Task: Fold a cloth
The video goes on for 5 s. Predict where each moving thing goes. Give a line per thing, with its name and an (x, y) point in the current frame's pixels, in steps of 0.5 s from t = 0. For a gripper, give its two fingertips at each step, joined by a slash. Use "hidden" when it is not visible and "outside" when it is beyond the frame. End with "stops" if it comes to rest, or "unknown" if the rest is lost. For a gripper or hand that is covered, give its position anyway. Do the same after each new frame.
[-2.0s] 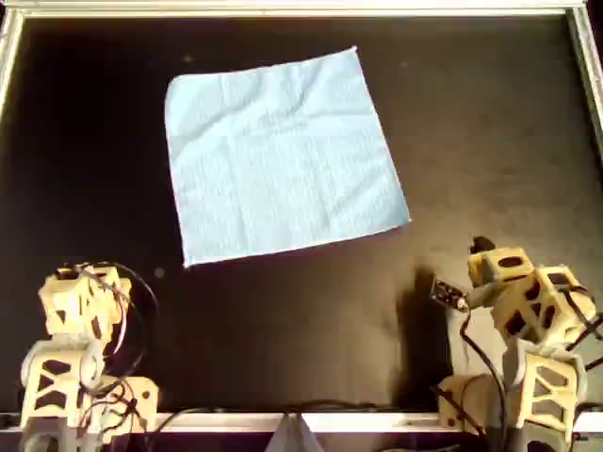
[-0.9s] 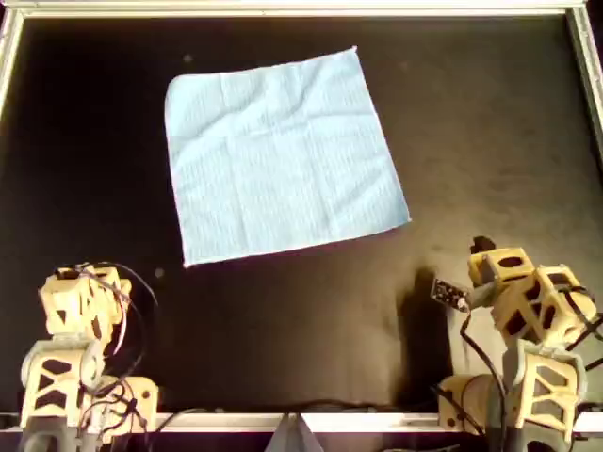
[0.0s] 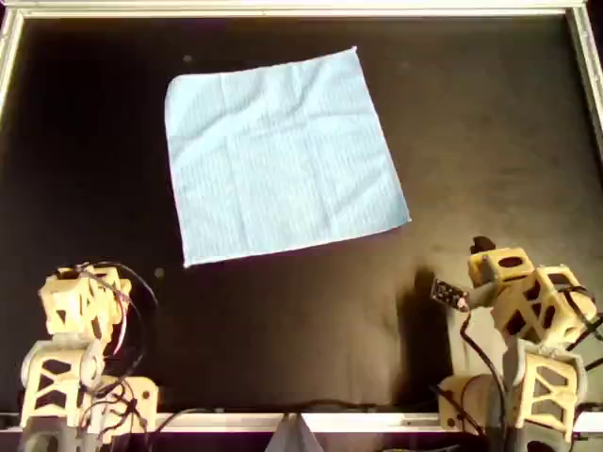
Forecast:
left gripper: (121, 299)/(115, 299) (121, 299)/(115, 299) (121, 297)/(115, 297) (161, 277)/(156, 275) (174, 261)/(169, 258) (180, 276)/(173, 270) (188, 272)/(178, 262) (190, 269)/(179, 258) (197, 260)/(184, 247) (200, 253)/(187, 240) (199, 248)/(190, 239)
right gripper: (475, 239)/(481, 236) (475, 239)/(481, 236) (474, 239)/(480, 236) (462, 240)/(468, 236) (451, 243)/(457, 239) (430, 261)/(436, 246) (411, 247)/(410, 233) (397, 238)/(404, 225) (390, 228)/(399, 215) (385, 218)/(396, 206) (385, 215)/(393, 206)

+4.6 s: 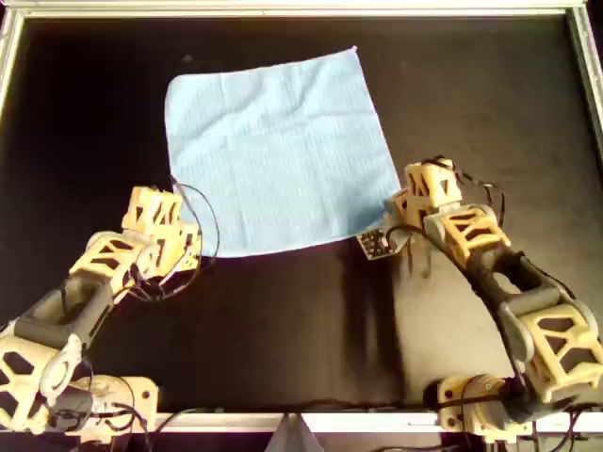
light blue cloth: (279, 157) (279, 157) (279, 157) (280, 160) (285, 167) (292, 178) (294, 172) (294, 159) (292, 145) (289, 135) (288, 133)
left gripper: (201, 252)/(187, 239) (199, 247)/(191, 239) (198, 242)/(193, 238) (197, 241)/(193, 238) (196, 246)/(192, 243) (194, 254)/(190, 251) (194, 230)/(190, 227) (194, 191)/(191, 188) (194, 153)/(190, 150) (185, 124)/(182, 121) (188, 116)/(184, 113)
right gripper: (384, 217)/(395, 204) (385, 214)/(392, 206) (386, 212)/(390, 208) (389, 213)/(393, 209) (397, 225)/(401, 221) (406, 247)/(410, 243) (407, 239)/(411, 235) (400, 198)/(404, 194) (391, 146)/(395, 142) (388, 105)/(392, 101) (387, 99)/(391, 95)

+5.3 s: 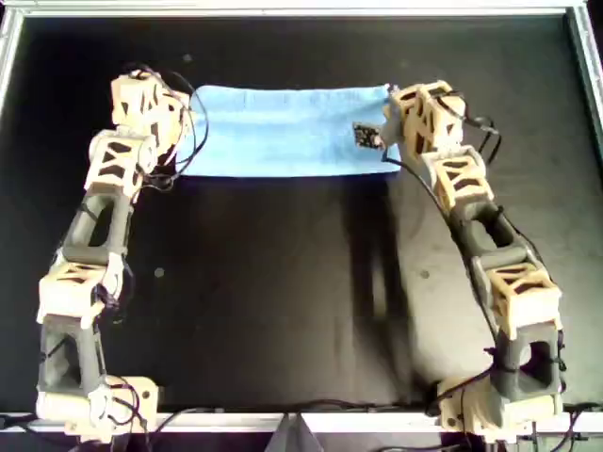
left gripper: (187, 113)/(184, 110) (189, 115)/(181, 106) (179, 105)/(170, 97) (122, 163)/(111, 151) (99, 212)/(86, 201) (119, 214)/(110, 210) (135, 234)/(129, 231) (146, 254)/(139, 251) (154, 232)/(144, 224) (177, 197)/(166, 186) (190, 180)/(178, 168)
right gripper: (386, 101)/(391, 96) (387, 105)/(399, 92) (409, 68)/(421, 45) (458, 140)/(471, 126) (480, 188)/(492, 181) (474, 204)/(484, 200) (469, 213)/(480, 204) (440, 248)/(448, 233) (420, 214)/(426, 196) (406, 190)/(414, 173) (387, 179)/(395, 163)

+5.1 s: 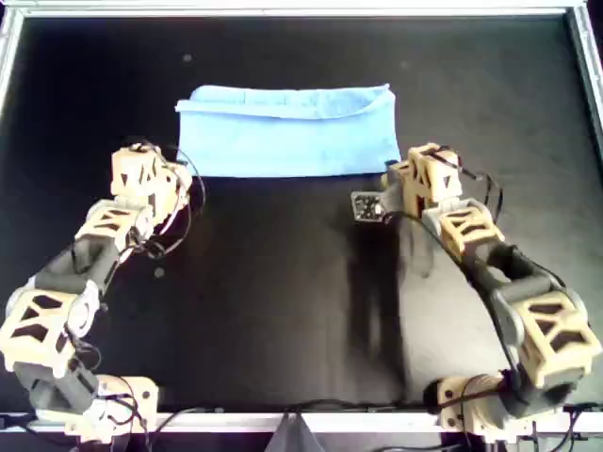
light blue cloth: (288, 133) (288, 133) (288, 133) (288, 133) (288, 138) (288, 143) (293, 169) (299, 192) (301, 201) stops
left gripper: (191, 177)/(180, 166) (193, 171)/(182, 160) (190, 165)/(185, 159) (190, 164)/(187, 161) (189, 169)/(186, 167) (188, 175)/(185, 172) (189, 205)/(185, 202) (189, 231)/(185, 228) (188, 244)/(182, 237) (178, 241)/(170, 229) (158, 229)/(150, 222)
right gripper: (383, 177)/(391, 161) (381, 169)/(390, 153) (383, 162)/(388, 154) (383, 160)/(387, 156) (385, 165)/(389, 161) (386, 169)/(390, 166) (396, 194)/(400, 190) (404, 217)/(408, 213) (405, 228)/(411, 222) (406, 237)/(412, 225) (416, 255)/(422, 238)

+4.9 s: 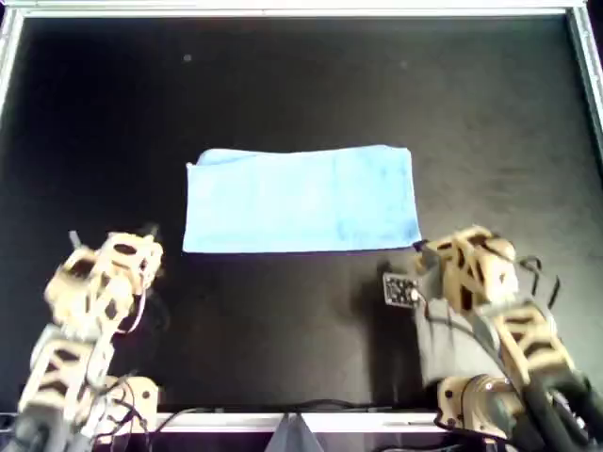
light blue cloth: (301, 201) (301, 201) (301, 201) (301, 201) (301, 201) (301, 201) (301, 201) (301, 201) (290, 200) (270, 200) (250, 200)
right gripper: (413, 260)/(417, 243) (429, 234)/(438, 220) (430, 245)/(439, 230) (419, 278)/(427, 260) (412, 262)/(420, 246) (405, 247)/(414, 232) (405, 235)/(411, 225) (404, 223)/(409, 218) (363, 217)/(367, 213) (296, 214)/(299, 210) (228, 212)/(231, 207)

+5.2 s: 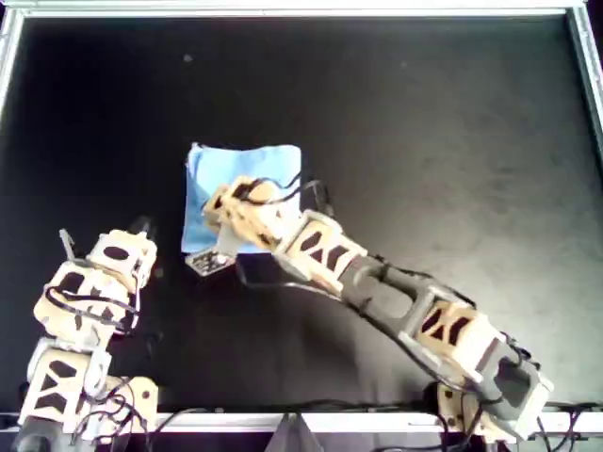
left gripper: (153, 222)/(145, 217) (153, 222)/(145, 217) (153, 222)/(145, 217) (153, 222)/(145, 217) (153, 222)/(145, 217) (153, 222)/(145, 217) (153, 222)/(145, 217) (153, 222)/(145, 217) (140, 221)/(133, 217) (135, 247)/(128, 243) (130, 273)/(123, 270)
right gripper: (201, 211)/(204, 206) (198, 217)/(196, 205) (259, 203)/(259, 189) (393, 170)/(397, 155) (453, 199)/(460, 184) (468, 217)/(477, 203) (486, 203)/(494, 199) (504, 196)/(513, 194) (508, 204)/(515, 202) (496, 229)/(503, 226) (484, 254)/(490, 250)

